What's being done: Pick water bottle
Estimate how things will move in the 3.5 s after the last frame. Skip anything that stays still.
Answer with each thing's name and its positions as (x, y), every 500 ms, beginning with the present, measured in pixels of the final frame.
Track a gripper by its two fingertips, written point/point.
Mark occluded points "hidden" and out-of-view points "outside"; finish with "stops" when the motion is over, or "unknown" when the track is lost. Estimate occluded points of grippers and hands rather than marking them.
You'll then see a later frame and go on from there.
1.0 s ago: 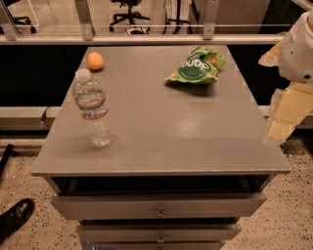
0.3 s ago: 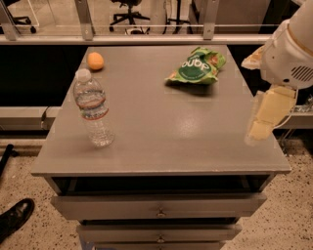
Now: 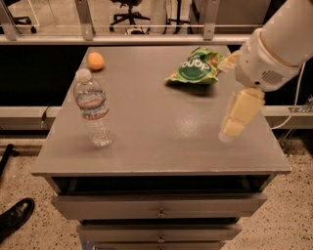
clear plastic water bottle: (93, 109) (93, 109) (93, 109) (93, 109) (93, 109) (92, 108) (88, 105) (94, 89)
robot gripper: (224, 139)/(219, 67) (182, 136)/(180, 69) (154, 137)/(153, 73) (133, 138)/(134, 75) (114, 139)/(118, 79) (97, 130)/(103, 88) (84, 119)/(90, 96) (91, 104)/(99, 83)

